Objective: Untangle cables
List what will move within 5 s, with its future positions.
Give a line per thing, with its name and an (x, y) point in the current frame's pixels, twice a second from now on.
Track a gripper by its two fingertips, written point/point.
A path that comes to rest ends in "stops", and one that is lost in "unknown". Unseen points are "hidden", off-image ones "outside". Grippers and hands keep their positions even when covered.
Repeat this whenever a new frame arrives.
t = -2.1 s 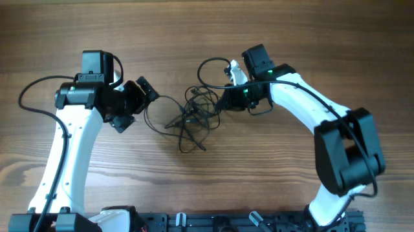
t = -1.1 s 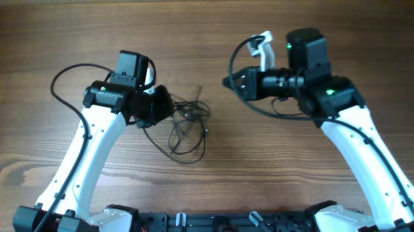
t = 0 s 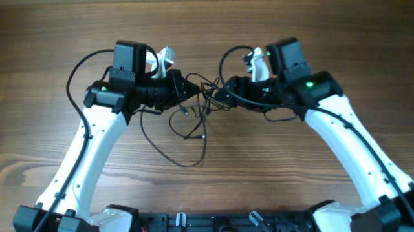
thick black cable: (177, 132) (177, 133) (176, 134) (177, 133) (177, 132) (178, 132) (179, 131) (180, 127) (181, 125) stops
thin black cable bundle: (201, 105) (193, 109) (178, 122) (193, 111) (209, 107) (198, 114) (209, 102) (224, 105) (220, 104) (216, 103) (213, 102)
robot's left gripper: (198, 90)/(198, 90) (184, 102)/(184, 102) (140, 115)/(141, 114) (194, 88)/(194, 88) (203, 87)/(203, 87) (177, 106)/(177, 106) (158, 106)/(159, 105) (162, 110)/(166, 107) (178, 110)/(200, 89) (188, 105)/(199, 95) (192, 105)/(210, 92)
robot's right gripper: (216, 97)/(234, 102) (219, 101)/(219, 101) (290, 74)/(290, 74) (247, 87)/(268, 92) (212, 99)/(221, 103) (212, 102)/(213, 102) (221, 74)/(221, 74) (239, 74)/(239, 74) (218, 56)/(218, 56) (224, 68)/(225, 68) (219, 72)/(219, 72)

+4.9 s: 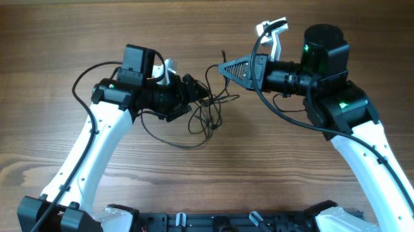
thin black cable bundle: (213, 102) (212, 103) (206, 106) (207, 105) (209, 98) (214, 97) (219, 97) stops
robot's left gripper: (191, 108)/(208, 94) (199, 93)/(199, 93) (190, 98)/(190, 98) (172, 102)/(172, 102) (210, 67)/(210, 67) (230, 70)/(230, 70) (229, 66)/(229, 66) (218, 66)/(218, 65) (218, 66)/(218, 66) (218, 65)/(218, 65) (214, 71)/(214, 71)
robot's right gripper: (220, 69)/(220, 69) (214, 74)/(214, 74) (218, 72)/(218, 73) (276, 68)/(290, 77) (243, 85)/(265, 90) (223, 93)/(246, 98) (233, 98)/(233, 98) (239, 81)/(259, 78) (230, 96)/(244, 85) (232, 94)/(232, 94) (229, 86)/(230, 86)

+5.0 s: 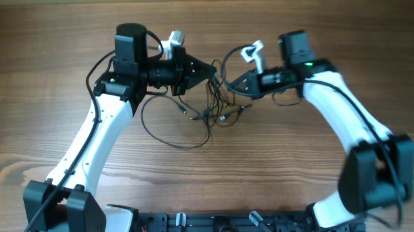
thick black cable: (177, 121) (180, 116) (175, 124) (174, 124) (173, 124) (170, 125) (171, 125) (173, 125) (175, 124) (178, 121) (188, 116)
thin black cable bundle: (219, 100) (230, 87) (182, 117) (188, 111) (186, 110) (180, 114) (179, 116) (180, 117) (181, 117) (209, 81) (221, 77)
robot's left gripper: (214, 71)/(214, 71) (158, 101)/(158, 101) (125, 106)/(125, 106) (166, 65)/(166, 64) (138, 105)/(155, 79) (118, 124)/(140, 99) (108, 133)/(127, 106) (117, 127)/(137, 102) (151, 108)/(171, 92) (148, 113)/(169, 97) (146, 112)/(167, 94)
robot's right gripper: (229, 86)/(230, 86) (301, 56)/(302, 56) (346, 48)/(347, 49) (257, 91)/(274, 89) (196, 116)/(218, 109) (184, 136)/(204, 124) (184, 136)/(194, 124) (181, 113)/(181, 113) (187, 98)/(187, 98) (218, 58)/(218, 58) (215, 77)/(215, 77)

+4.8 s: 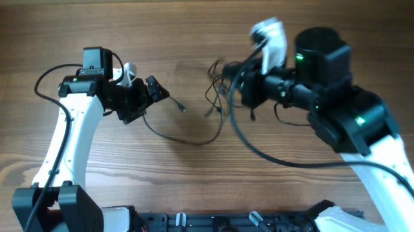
thick black cable: (189, 117) (186, 113) (187, 115) (189, 116) (187, 116) (186, 116) (186, 116) (204, 101) (234, 76) (227, 82) (219, 82)
thin black cable bundle: (223, 87) (217, 61) (250, 83) (277, 100) (279, 100) (279, 100) (279, 100) (257, 98) (221, 96) (222, 112) (214, 115)
robot's left gripper: (146, 111)/(168, 95) (146, 113)/(167, 94) (146, 112)/(168, 93) (146, 112)/(168, 93) (144, 112)/(165, 93) (127, 119)/(147, 93) (127, 119)/(146, 93) (127, 119)/(146, 93) (127, 118)/(146, 92) (132, 112)/(151, 88) (156, 104)/(174, 83)
robot's right gripper: (223, 75)/(224, 75) (232, 21)/(234, 19) (265, 62)/(283, 67) (252, 72)/(285, 76) (209, 121)/(237, 123) (192, 135)/(218, 149) (194, 126)/(212, 138) (201, 116)/(201, 116) (245, 14)/(245, 14) (249, 17)/(249, 17) outside

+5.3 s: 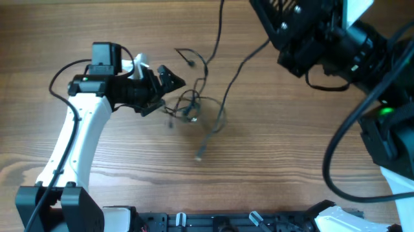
thick black cable: (221, 71) (228, 55) (230, 57) (230, 57) (230, 40) (239, 38) (238, 52) (237, 66) (228, 72) (215, 68) (215, 68)
thin black cable bundle: (193, 102) (224, 113) (223, 116) (225, 132) (227, 141) stops
robot's left gripper: (166, 101)/(185, 84) (192, 105)/(208, 94) (190, 100)/(208, 90) (193, 101)/(212, 90) (184, 105)/(205, 94) (154, 110)/(180, 94) (179, 85)/(200, 69) (177, 86)/(192, 66) (164, 91)/(178, 68) (148, 91)/(165, 68) (128, 58)/(150, 33)
robot's right gripper: outside outside outside outside outside outside outside (236, 14)/(236, 14) (171, 40)/(192, 44) (250, 19)/(270, 37) (240, 34)/(263, 47)

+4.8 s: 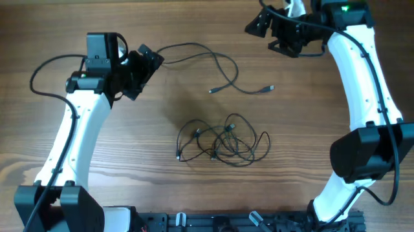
thick black cable: (215, 68) (215, 68) (215, 68) (215, 68) (215, 68) (208, 61) (191, 44) (186, 34) (107, 29) (84, 36) (66, 42)
robot's left gripper: (143, 81)/(161, 57) (131, 58)/(152, 35) (145, 65)/(162, 46) (152, 68)/(169, 54) (157, 62)/(158, 61) (155, 48)/(155, 47) outside outside outside outside (29, 60)/(42, 33)
robot's right gripper: (245, 32)/(267, 46) (228, 41)/(253, 52) (217, 51)/(244, 58) (215, 53)/(243, 59) (214, 58)/(242, 63) (214, 58)/(242, 63) (215, 58)/(242, 63) (215, 59)/(243, 64) (215, 61)/(243, 66) stops

